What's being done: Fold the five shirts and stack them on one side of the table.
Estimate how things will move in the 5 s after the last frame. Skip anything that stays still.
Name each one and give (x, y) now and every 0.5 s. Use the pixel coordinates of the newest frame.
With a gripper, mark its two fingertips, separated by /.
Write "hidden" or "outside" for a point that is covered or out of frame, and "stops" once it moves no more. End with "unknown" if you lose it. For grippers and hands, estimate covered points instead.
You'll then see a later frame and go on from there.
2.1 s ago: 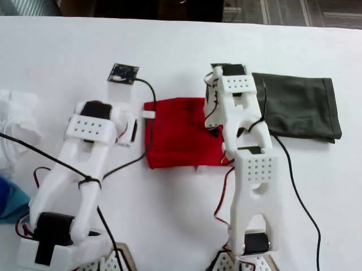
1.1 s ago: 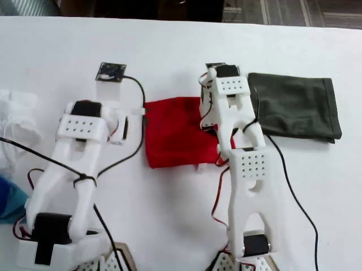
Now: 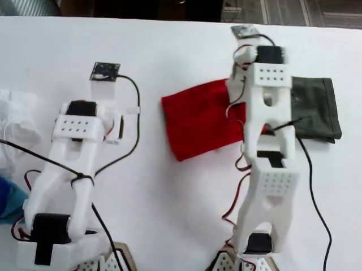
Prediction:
folded red shirt: (213, 116) (249, 96) (275, 81) (289, 84) (298, 92) (293, 87) (292, 96) (295, 102) stops
left gripper: (117, 133)/(110, 132) (117, 133)/(110, 132) (117, 133)/(110, 132) (117, 133)/(110, 132) (117, 133)/(110, 132) (117, 133)/(110, 132) (117, 133)/(110, 132) (117, 133)/(110, 132) (113, 132)/(107, 132) (97, 136)/(90, 136) (78, 140)/(71, 141)
right gripper: (246, 106)/(252, 104) (268, 84)/(274, 84) (285, 69)/(291, 69) (301, 70)/(307, 70) (315, 77)/(321, 78) (308, 71)/(314, 72) (316, 89)/(323, 90) (324, 101)/(332, 101) (314, 85)/(328, 86) (312, 87)/(327, 89) (312, 96)/(327, 98)

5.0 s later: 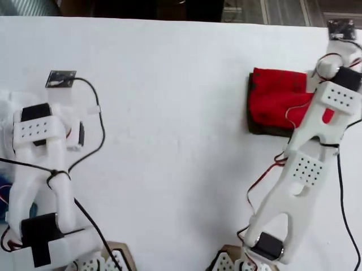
right gripper: (312, 96)/(327, 98) (331, 125)/(342, 127) (303, 123)/(315, 123) (275, 121)/(287, 120) (252, 120)/(264, 117) (249, 123)/(260, 119) (251, 126)/(260, 123) (255, 123)/(263, 121) (262, 110)/(271, 109) (263, 115)/(273, 114) (260, 130)/(270, 128)

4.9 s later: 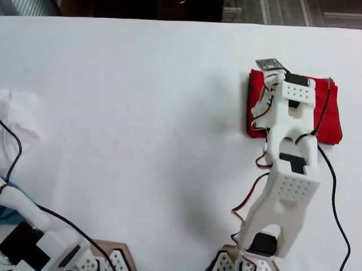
blue shirt with white print: (3, 195) (4, 194) (5, 192) (12, 187) (45, 165) (78, 142) (80, 146) (83, 149) (82, 150) (80, 149) (101, 145)
left gripper: outside outside outside outside outside (156, 168)/(152, 164) (125, 157)/(109, 145) (98, 167)/(74, 149) (37, 146)/(20, 134) (13, 168)/(2, 161) (19, 174)/(5, 166)
right gripper: (262, 128)/(271, 126) (253, 138)/(265, 135) (245, 149)/(258, 145) (238, 158)/(252, 153) (235, 159)/(251, 154) (232, 160)/(249, 155) (212, 156)/(230, 147) (191, 154)/(209, 142) (156, 152)/(173, 136) (141, 159)/(149, 147) (177, 138)/(182, 134)

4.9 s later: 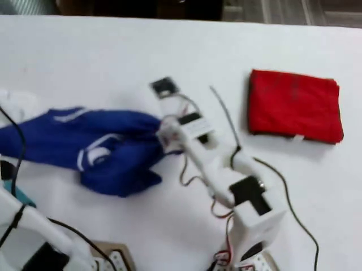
blue shirt with white print: (93, 147) (132, 136) (137, 137) (137, 137) (137, 137) (137, 137) (137, 137) (137, 137) (136, 138) (133, 142) (134, 143)
left gripper: (14, 170)/(2, 162) (41, 188)/(20, 181) (79, 167)/(51, 167) (86, 165)/(58, 169) (88, 164)/(61, 168) (97, 165)/(69, 169) (102, 174)/(74, 174) (95, 176)/(77, 176) (83, 180)/(77, 179) (78, 187)/(72, 186) (75, 191)/(70, 190)
right gripper: (168, 141)/(173, 137) (214, 128)/(219, 124) (222, 117)/(240, 112) (245, 117)/(266, 114) (240, 117)/(261, 114) (243, 109)/(266, 104) (244, 109)/(266, 104) (240, 110)/(263, 105) (217, 112)/(238, 105) (172, 111)/(188, 104) (154, 112)/(162, 107)

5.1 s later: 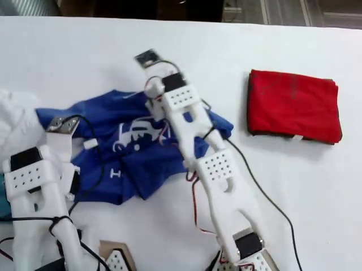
blue shirt with white print: (135, 143) (153, 140) (165, 143) (171, 149) (172, 150) (172, 150) (174, 149) (176, 147) (174, 157) (174, 161) (174, 161)
left gripper: (75, 191)/(70, 190) (72, 173)/(67, 172) (74, 160)/(69, 158) (79, 161)/(74, 160) (82, 170)/(77, 168) (81, 174)/(76, 172) (81, 174)/(76, 172) (81, 174)/(76, 172) (83, 170)/(78, 167) (89, 169)/(84, 167) (90, 170)/(85, 168)
right gripper: (158, 113)/(163, 110) (207, 102)/(212, 100) (231, 132)/(237, 130) (223, 148)/(232, 144) (189, 105)/(204, 97) (163, 107)/(176, 98) (181, 100)/(191, 95) (210, 89)/(215, 86) (211, 117)/(217, 114) (211, 145)/(219, 141) (210, 137)/(226, 130)

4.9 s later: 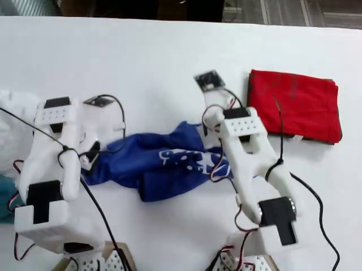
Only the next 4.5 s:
blue shirt with white print: (174, 161) (174, 160) (174, 159) (174, 159) (174, 159) (175, 156) (175, 141) (181, 125) (181, 139) (181, 145)
left gripper: (90, 170)/(85, 168) (90, 170)/(85, 168) (90, 168)/(85, 165) (90, 168)/(85, 165) (90, 168)/(85, 165) (90, 167)/(85, 164) (92, 130)/(87, 128) (83, 107)/(77, 104) (64, 116)/(56, 110) (63, 117)/(53, 111)
right gripper: (211, 141)/(226, 134) (208, 121)/(225, 114) (218, 112)/(234, 106) (214, 114)/(230, 107) (213, 120)/(221, 116) (216, 109)/(222, 106) (236, 85)/(242, 83) (276, 67)/(287, 65) (299, 78)/(311, 80) (285, 84)/(296, 86)

